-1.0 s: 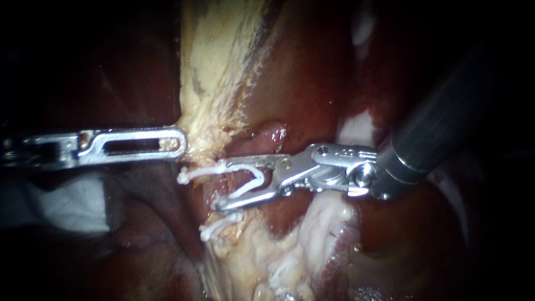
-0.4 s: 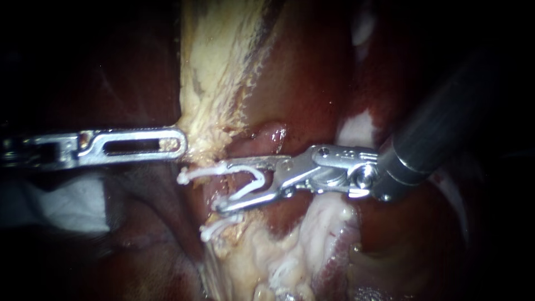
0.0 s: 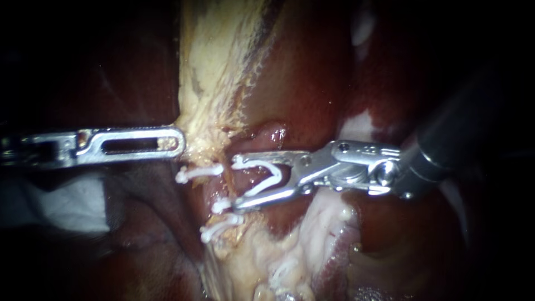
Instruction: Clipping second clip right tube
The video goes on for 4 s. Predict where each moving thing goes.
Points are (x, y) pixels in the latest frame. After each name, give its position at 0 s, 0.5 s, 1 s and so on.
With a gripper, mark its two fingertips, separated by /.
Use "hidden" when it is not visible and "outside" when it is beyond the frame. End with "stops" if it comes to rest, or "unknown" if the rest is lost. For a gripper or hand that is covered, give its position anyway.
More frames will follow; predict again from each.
white surgical clip: (257, 178) (272, 171) (259, 180) (246, 193) (237, 202) (230, 219) (224, 220) (220, 214) (226, 208)
right gripper: (234, 159)/(235, 204) (248, 151)/(249, 197) (239, 161)/(238, 204) (227, 175)/(224, 217) (218, 183)/(217, 226) (208, 199)/(207, 243) (201, 202)/(200, 243) (198, 204)/(197, 228) (203, 206)/(203, 216)

